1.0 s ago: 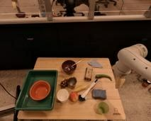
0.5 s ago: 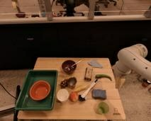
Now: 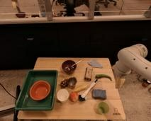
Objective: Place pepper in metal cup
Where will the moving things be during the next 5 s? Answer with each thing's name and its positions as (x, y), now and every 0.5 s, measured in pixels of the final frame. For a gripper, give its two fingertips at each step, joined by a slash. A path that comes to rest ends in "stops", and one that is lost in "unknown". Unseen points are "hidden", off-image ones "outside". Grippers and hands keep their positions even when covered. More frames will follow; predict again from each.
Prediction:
robot's right gripper: (118, 88)/(113, 71) (118, 88)/(113, 71) (118, 88)/(113, 71) (116, 90)/(111, 73) (115, 90)/(109, 74) (112, 89)/(107, 73) (110, 90)/(106, 74) (108, 89)/(104, 74) (107, 89)/(103, 74) (106, 90)/(102, 75) (106, 91)/(102, 77)

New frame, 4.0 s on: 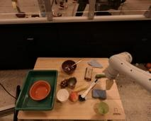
green chili pepper: (103, 77) (103, 77) (103, 77) (103, 78) (103, 78) (103, 79) (103, 79) (103, 79) stops
robot's right gripper: (107, 89)/(103, 74) (106, 90)/(102, 75) (106, 91)/(102, 77) (105, 87)/(102, 73) (103, 85)/(101, 73) (104, 87)/(102, 74) (103, 88)/(102, 75) (104, 87)/(102, 77) (103, 86)/(102, 77) (104, 84)/(103, 79) (104, 81)/(103, 80)

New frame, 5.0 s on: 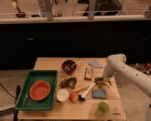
green chili pepper: (103, 80) (101, 80) (98, 80) (95, 79) (93, 79) (90, 79) (88, 79) (85, 78) (82, 78) (80, 78) (77, 77)
robot's right gripper: (104, 81)/(103, 80) (102, 80)/(102, 80) (102, 80)/(102, 79) (99, 79)/(99, 78) (95, 79)/(95, 78) (90, 79)/(90, 78) (88, 79)/(87, 78) (84, 79)/(84, 78) (81, 79)/(81, 78) (79, 78)/(79, 78) (77, 78)/(77, 78)

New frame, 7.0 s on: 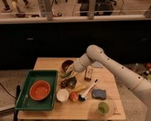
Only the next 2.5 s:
robot's right gripper: (68, 77)/(67, 76) (66, 78)/(65, 77) (66, 78)/(65, 77) (66, 79)/(66, 78) (68, 79)/(67, 77) (71, 84)/(66, 72)

